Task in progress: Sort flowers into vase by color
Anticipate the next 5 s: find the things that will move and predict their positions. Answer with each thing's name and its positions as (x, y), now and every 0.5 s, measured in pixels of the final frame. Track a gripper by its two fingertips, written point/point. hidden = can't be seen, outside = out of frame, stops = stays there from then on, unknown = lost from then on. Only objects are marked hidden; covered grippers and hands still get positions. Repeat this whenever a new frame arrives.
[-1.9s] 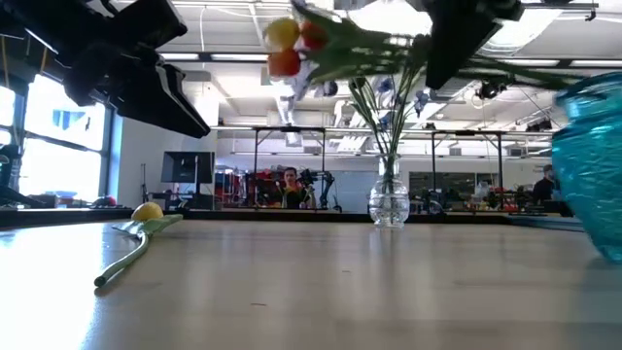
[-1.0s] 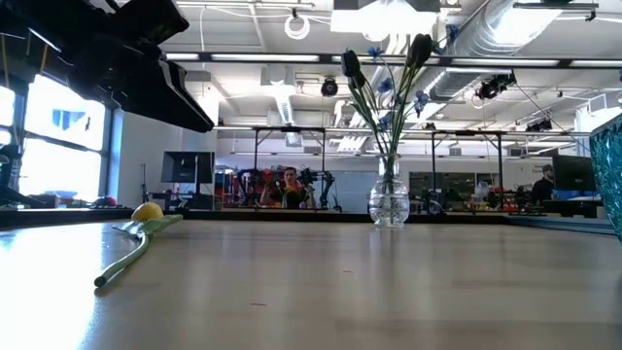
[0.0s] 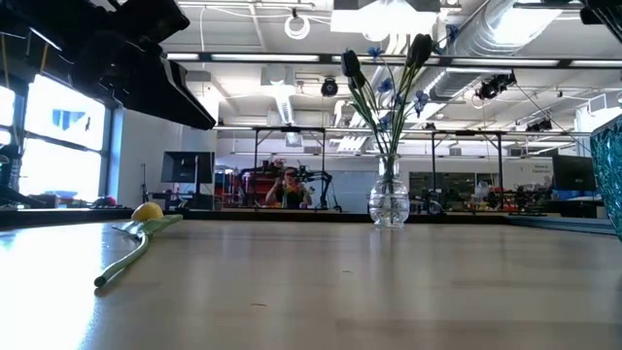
blue glass vase: (614, 175) (614, 175) (614, 176) (594, 177) (547, 178) (489, 179) (477, 180) stops
bunch of orange and yellow tulips: (611, 19) (607, 16) (606, 18) (579, 38) (524, 58) (466, 60) (453, 60) stops
robot's left gripper: (214, 125)/(211, 126) (219, 114)/(215, 114) (221, 94)/(216, 93) (219, 93)/(213, 92) (219, 94)/(213, 93) (166, 155)/(160, 156) (107, 175)/(103, 175) (150, 141)/(151, 130) (119, 133)/(121, 129) (71, 181)/(73, 177) (51, 275)/(75, 265)
robot's right gripper: (586, 5)/(583, 18) outside outside outside (603, 208)/(603, 207) (517, 203)/(518, 202) (591, 177)/(593, 173) outside outside stops

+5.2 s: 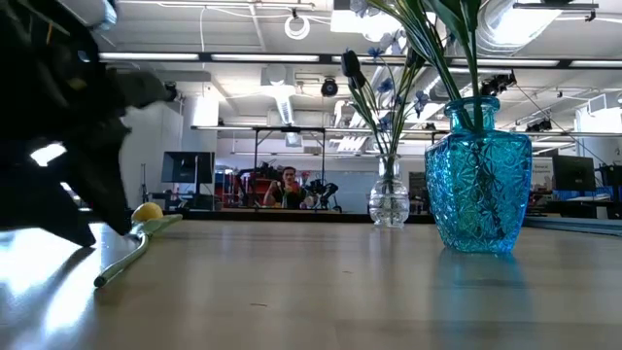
single yellow tulip: (141, 235) (187, 231) (66, 221) (68, 223) (143, 175) (184, 111) (114, 5) hidden hidden hidden hidden
robot's left gripper: (93, 249)/(123, 240) (152, 235)/(175, 237) (95, 202)/(114, 207) outside/(17, 216) outside (164, 110)/(164, 110) outside outside outside outside outside

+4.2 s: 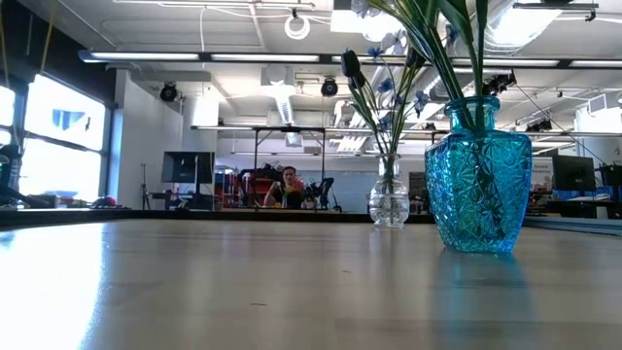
single yellow tulip: hidden hidden hidden (506, 17) (529, 26) (525, 34) (497, 37) (485, 40) (486, 49) (475, 61) (477, 66)
robot's right gripper: outside outside outside outside outside outside outside outside outside outside outside/(551, 0)

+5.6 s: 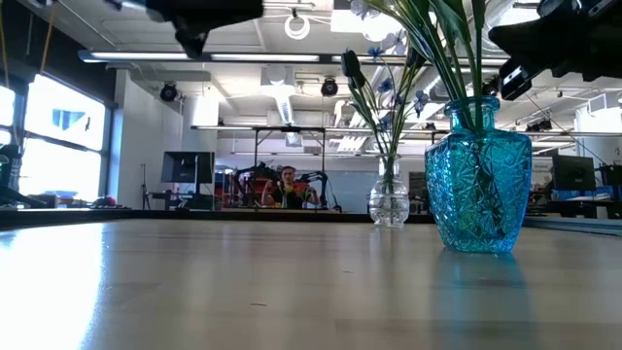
robot's left gripper: (270, 9)/(269, 4) (183, 24)/(182, 22) (156, 69)/(155, 68) (154, 74)/(153, 73) stops
robot's right gripper: (490, 36)/(490, 36) (490, 57)/(490, 57) (488, 76)/(488, 76) (505, 52)/(505, 52) (488, 87)/(488, 87) stops

